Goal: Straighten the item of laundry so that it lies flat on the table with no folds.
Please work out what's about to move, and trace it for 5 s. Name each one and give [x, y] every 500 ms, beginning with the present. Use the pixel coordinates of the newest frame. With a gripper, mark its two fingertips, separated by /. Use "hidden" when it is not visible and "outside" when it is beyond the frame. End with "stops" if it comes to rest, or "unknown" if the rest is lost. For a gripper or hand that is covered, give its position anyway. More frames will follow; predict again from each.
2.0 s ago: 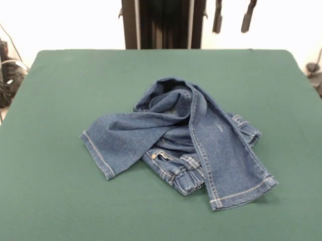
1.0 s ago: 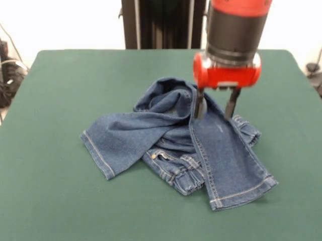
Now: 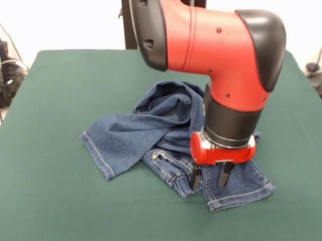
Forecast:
gripper: [218, 189]/[197, 190] [217, 190]/[196, 191] [217, 190]/[197, 191] [218, 183]/[197, 184] [214, 175]/[192, 176] [196, 180]/[174, 180] [183, 182]/[161, 182] [185, 185]/[164, 186] [186, 185]/[164, 186] [186, 185]/[168, 186] [180, 185]/[179, 185]

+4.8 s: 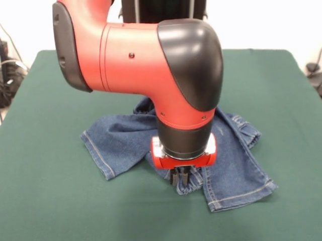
blue jeans: [182, 144] [182, 143] [182, 142] [181, 142] [180, 149] [181, 155] [186, 160] [189, 164] stops
gripper: [180, 185]/[179, 185] [180, 185]/[179, 185] [178, 177]/[177, 177] [176, 175]/[175, 175] [171, 191]/[171, 191] [173, 197]/[172, 197] [195, 208]/[195, 208] [212, 212]/[189, 216] [211, 212]/[189, 216] [219, 196]/[197, 201] [235, 193]/[213, 198]

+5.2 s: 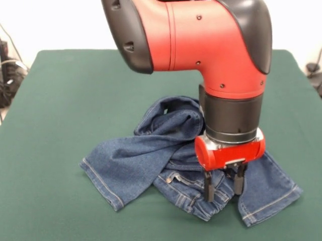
blue jeans: [191, 162] [191, 163] [191, 163] [191, 163] [191, 162] [191, 163] [190, 163] [190, 163] [185, 156] [178, 144] [176, 138]
gripper: [236, 195]/[214, 200] [247, 204]/[224, 209] [261, 206]/[238, 212] [258, 203]/[235, 208] [255, 199]/[233, 204] [256, 203]/[234, 209] [240, 208]/[240, 208] [240, 207]/[240, 207] [236, 196]/[236, 196] [231, 162]/[231, 162] [238, 147]/[238, 147]

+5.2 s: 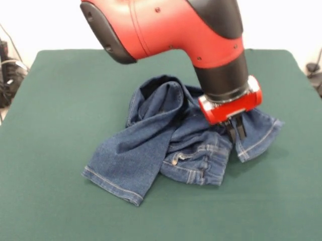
blue jeans: [175, 135] [172, 131] [167, 128] [158, 129] [152, 132] [147, 133] [142, 132] [139, 131] [135, 130] stops
gripper: [240, 140]/[240, 140] [232, 108]/[232, 108] [217, 77]/[217, 77] [178, 75]/[178, 75] [150, 87]/[150, 87] [122, 89]/[122, 89] [83, 89]/[83, 89] [56, 92]/[56, 92] [48, 91]/[48, 91] [20, 85]/[20, 85] [37, 95]/[37, 95]

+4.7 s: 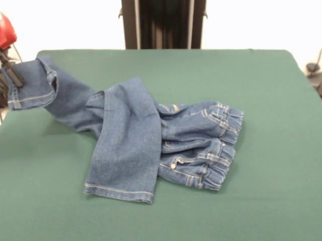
blue jeans: [129, 127] [135, 130] [138, 132] [137, 131] [135, 130] [132, 129] [131, 129] [130, 129] [129, 128] stops
gripper: [19, 86]/[19, 86] [48, 99]/[48, 99] [65, 102]/[65, 102] [57, 98]/[57, 98] [45, 89]/[45, 89] [27, 77]/[27, 77] [20, 78]/[20, 78] [14, 77]/[14, 77] [14, 67]/[14, 67] [9, 69]/[9, 69] outside

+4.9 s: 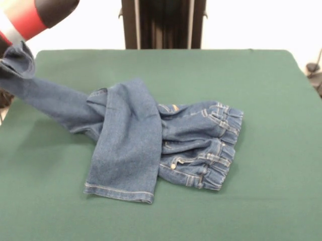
blue jeans: [127, 127] [126, 130] [124, 132] [123, 137] [123, 140] stops

